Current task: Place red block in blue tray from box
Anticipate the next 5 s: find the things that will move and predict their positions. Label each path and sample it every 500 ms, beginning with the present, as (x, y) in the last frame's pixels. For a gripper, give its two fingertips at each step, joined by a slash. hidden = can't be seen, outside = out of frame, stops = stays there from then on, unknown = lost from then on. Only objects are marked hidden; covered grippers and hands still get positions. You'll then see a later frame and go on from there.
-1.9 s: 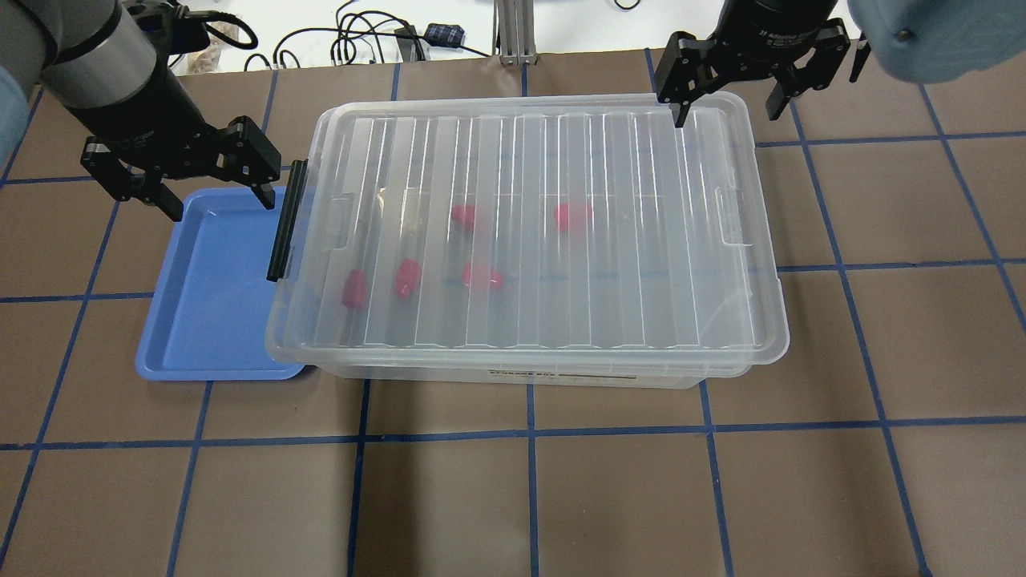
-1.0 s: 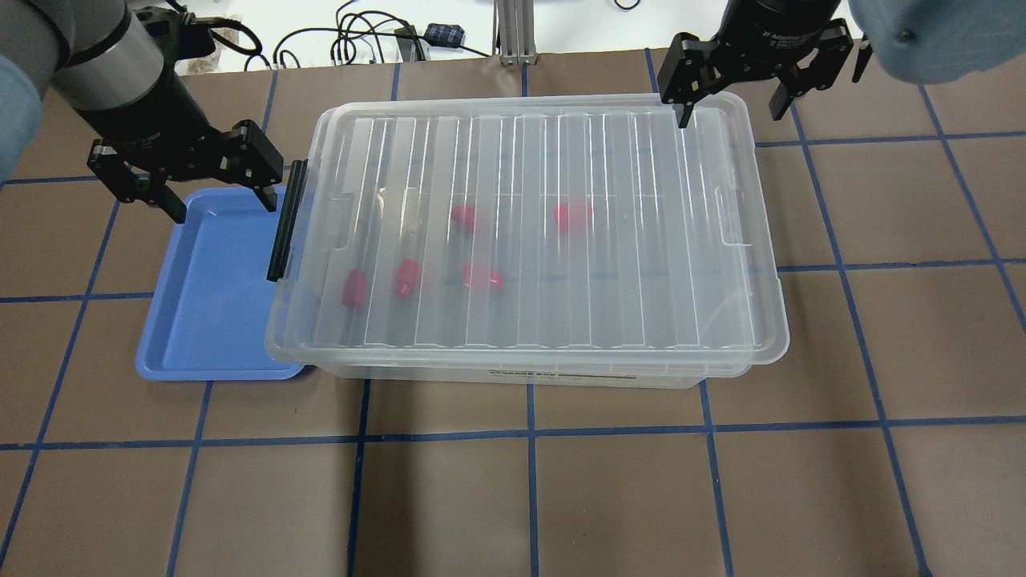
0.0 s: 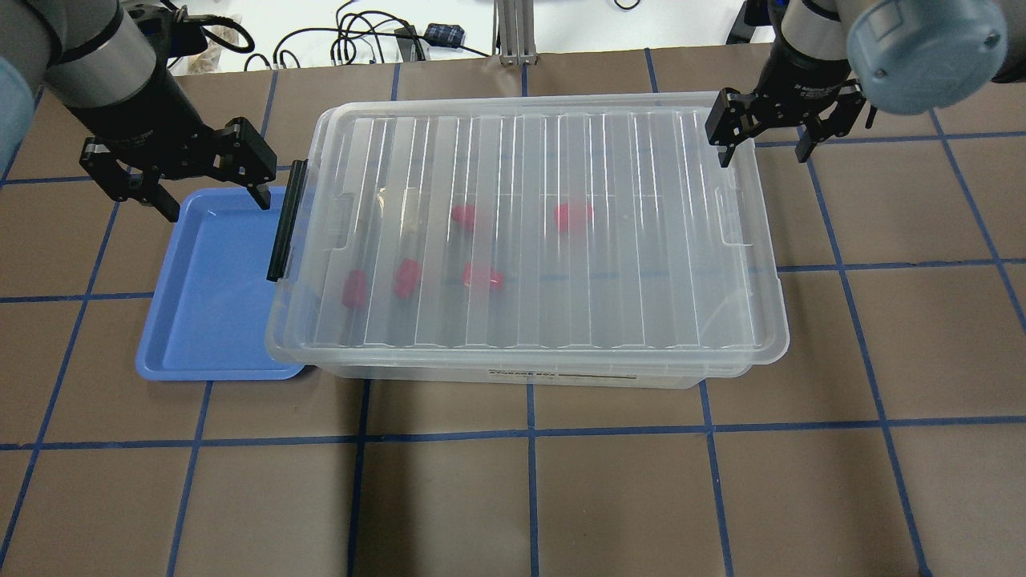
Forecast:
clear plastic box lid: (529, 228) (529, 228) (534, 228) (562, 228) (596, 228) (635, 228) (675, 228) (712, 229) (724, 231) (742, 234) (744, 234)
robot's left gripper: (181, 215)/(264, 204) (182, 215)/(265, 203) (182, 216)/(265, 204) (180, 216)/(263, 205) (179, 212)/(262, 200) (181, 191)/(263, 179) (193, 206)/(274, 197) (211, 202)/(286, 203) (282, 196)/(348, 213) (322, 220)/(379, 241) (347, 236)/(400, 255)
robot's right gripper: (725, 170)/(794, 165) (737, 184)/(804, 180) (747, 195)/(814, 193) (768, 194)/(835, 189) (799, 192)/(866, 186) (837, 192)/(903, 183) (875, 192)/(941, 182) (915, 197)/(982, 187) (931, 199)/(998, 189) (949, 202)/(1019, 194) (952, 194)/(1023, 187)

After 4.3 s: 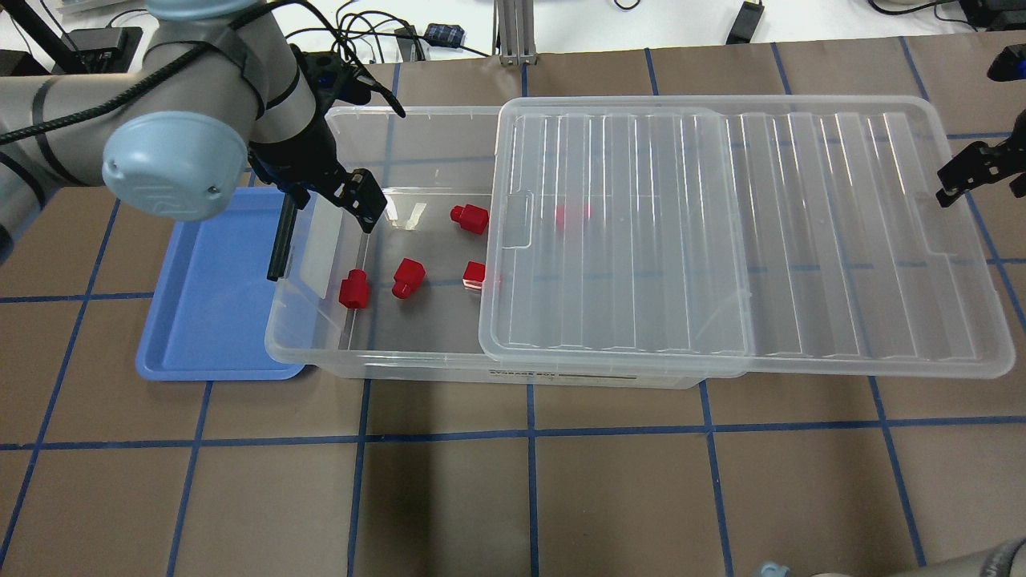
red block: (407, 277) (407, 277) (407, 277) (407, 277) (407, 277) (407, 277) (406, 278) (401, 277) (386, 245) (371, 213) (324, 204)
robot's left gripper: (307, 205)/(368, 226) (339, 229)/(393, 249) (357, 242)/(408, 261) (373, 251)/(422, 270) (380, 259)/(426, 280) (383, 266)/(428, 287) (387, 269)/(430, 290) (402, 281)/(416, 288) (396, 264)/(410, 270) (376, 220)/(392, 225) (312, 178)/(331, 180)
robot's right gripper: (944, 201)/(1013, 193) (950, 201)/(1020, 194) (953, 181)/(1024, 174) (950, 145)/outside (890, 111)/(979, 107) (769, 116)/(858, 118) (704, 125)/(791, 133) (693, 122)/(779, 130) stops

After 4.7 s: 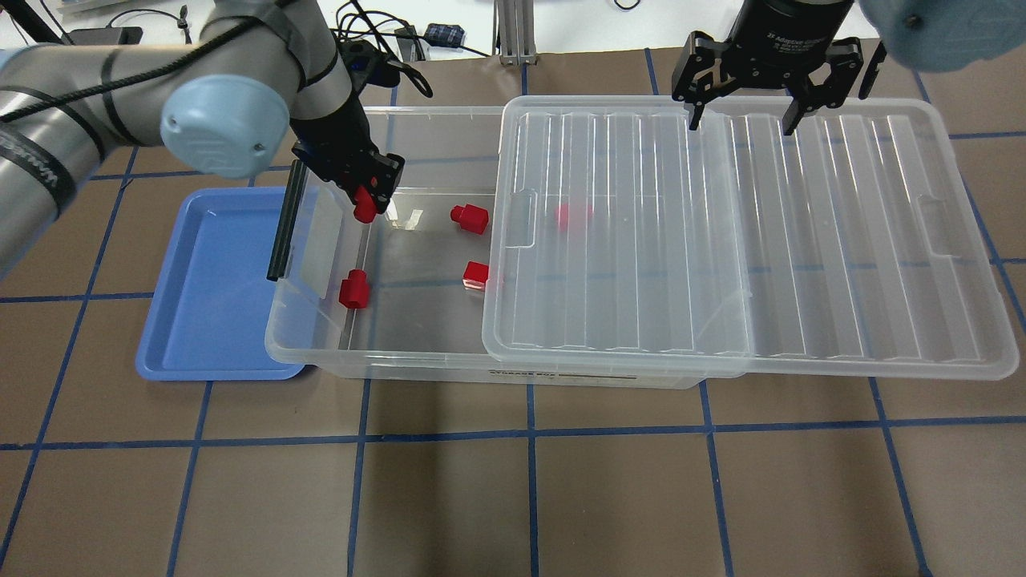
red block: (366, 202) (302, 205) (238, 209) (193, 217) (203, 240) (213, 258) (222, 269) stops
robot's left gripper: (361, 201)/(378, 205) (273, 172)/(293, 173) (184, 190)/(203, 188) (186, 223)/(203, 222) (198, 251)/(212, 251) (211, 265)/(225, 265) (214, 270)/(230, 270) (187, 253)/(235, 249) (139, 210)/(199, 201) (145, 181)/(215, 167) (173, 172)/(249, 161)
robot's right gripper: (695, 123)/(782, 129) (697, 125)/(783, 130) (698, 125)/(784, 130) (699, 126)/(785, 131) (699, 126)/(785, 131) (699, 126)/(785, 131) (699, 126)/(785, 131) (699, 125)/(785, 130) (699, 125)/(785, 129) (763, 111)/(849, 110) (853, 108)/(940, 104)

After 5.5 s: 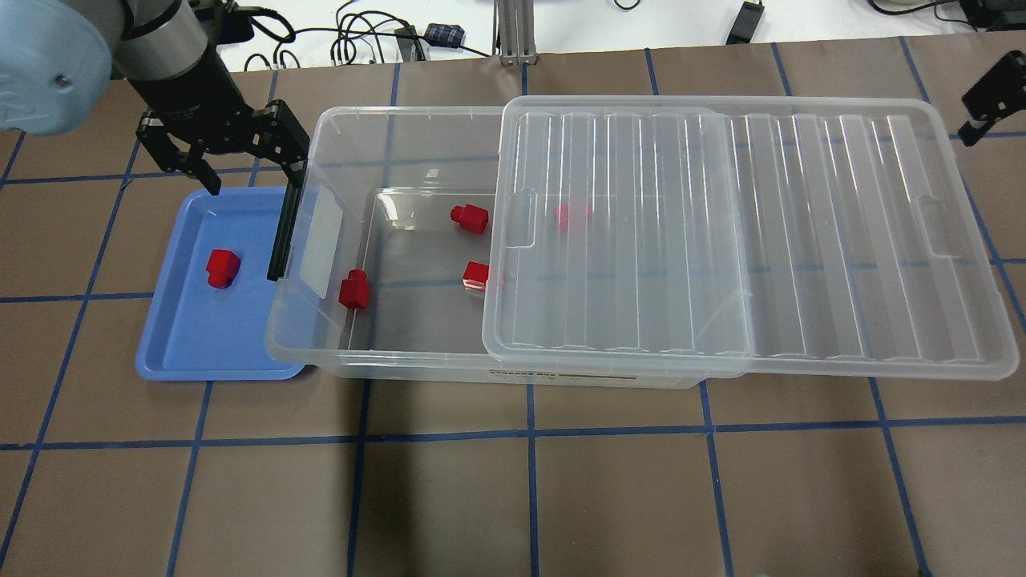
clear plastic box lid: (744, 234) (744, 234) (744, 234) (741, 234) (701, 230) (652, 228) (603, 228) (558, 228) (529, 228) stops
robot's left gripper: (220, 190)/(294, 183) (239, 194)/(314, 189) (242, 195)/(317, 191) (242, 196)/(316, 191) (243, 195)/(317, 192) (225, 201)/(303, 200) (206, 202)/(289, 199) (197, 211)/(282, 207) (192, 219)/(278, 214) (196, 223)/(281, 219) (200, 217)/(285, 211)
robot's right gripper: (963, 136)/outside (1024, 201)/outside (1004, 227)/outside (973, 226)/outside (928, 215)/(991, 210) (877, 204)/(939, 199) (828, 197)/(891, 194) (786, 194)/(850, 194) (767, 192)/(831, 192) (779, 164)/(846, 163) (774, 128)/(852, 129)

